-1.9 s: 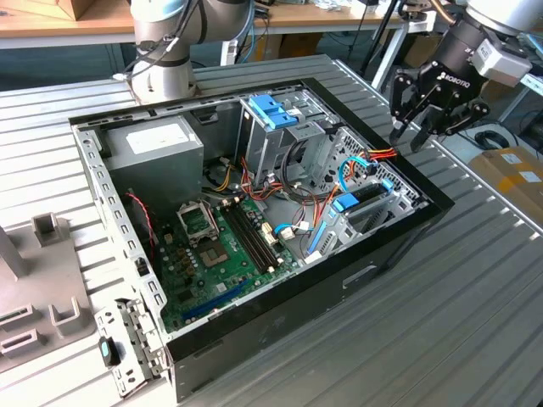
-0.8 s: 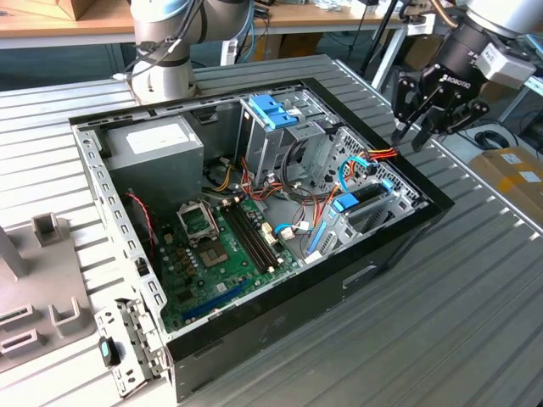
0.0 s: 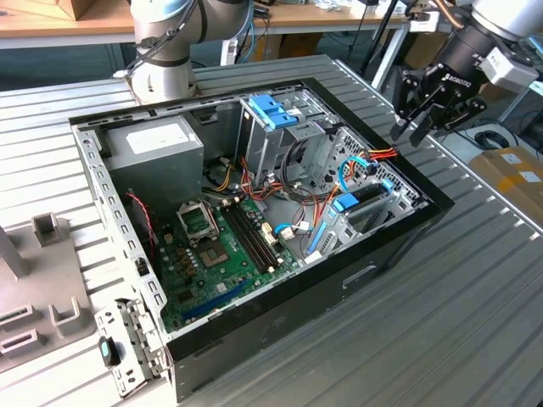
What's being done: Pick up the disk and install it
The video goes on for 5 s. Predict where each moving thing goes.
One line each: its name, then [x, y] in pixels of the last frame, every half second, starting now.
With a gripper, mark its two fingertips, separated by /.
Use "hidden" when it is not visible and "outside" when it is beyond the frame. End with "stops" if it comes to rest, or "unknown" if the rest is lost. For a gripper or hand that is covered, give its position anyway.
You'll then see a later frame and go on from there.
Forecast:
gripper: [396, 135]/[414, 140] [395, 136]/[413, 141] [395, 139]/[412, 143] [394, 142]/[411, 146] [392, 145]/[409, 148] [391, 146]/[408, 150] [390, 147]/[407, 151] [390, 148]/[407, 152] [395, 150]/[401, 151] stops

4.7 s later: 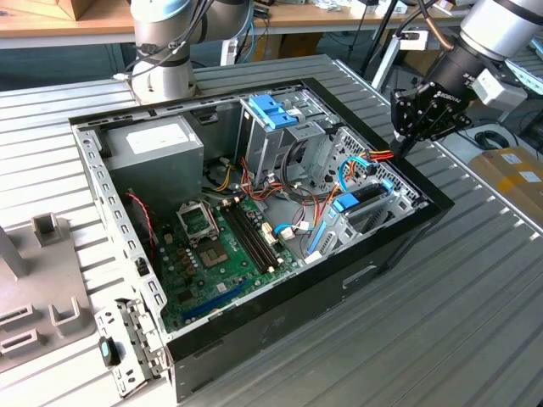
black SATA power connector: [396, 154] [397, 154] [397, 153] [396, 153] [392, 154] [389, 156] [386, 157] [384, 159] [381, 161] stops
gripper: [395, 150]/[400, 151] [395, 150]/[400, 151] [397, 148]/[402, 149] [395, 148]/[401, 149] [391, 149]/[396, 150] [387, 151]/[391, 152] [382, 153]/[386, 154] [378, 155]/[381, 156] stops

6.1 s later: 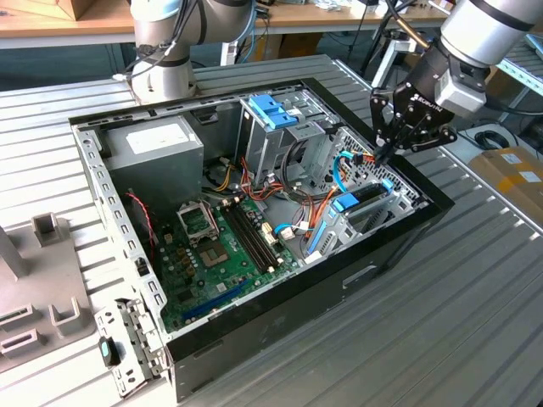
black SATA power connector: [378, 161] [378, 161] [378, 162] [379, 163] [380, 165] [381, 167] [381, 168] [381, 170] [379, 172] [376, 175] [375, 176]
gripper: [379, 156]/[383, 158] [379, 156]/[383, 158] [379, 156]/[384, 158] [381, 159]/[385, 161] [383, 160]/[387, 163] [384, 162]/[388, 164] [385, 163]/[389, 165] [379, 166]/[383, 168] [377, 169]/[381, 172] stops

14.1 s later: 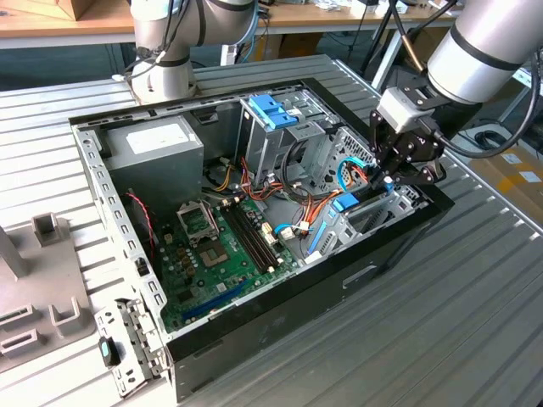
gripper: [376, 180]/[379, 184] [376, 181]/[378, 184] [375, 182]/[378, 185] [375, 182]/[378, 186] [373, 180]/[379, 188] [372, 178]/[381, 189] [375, 174]/[383, 184] [379, 168]/[387, 179] [381, 164]/[389, 175] [382, 161]/[391, 171] [385, 164]/[387, 167]

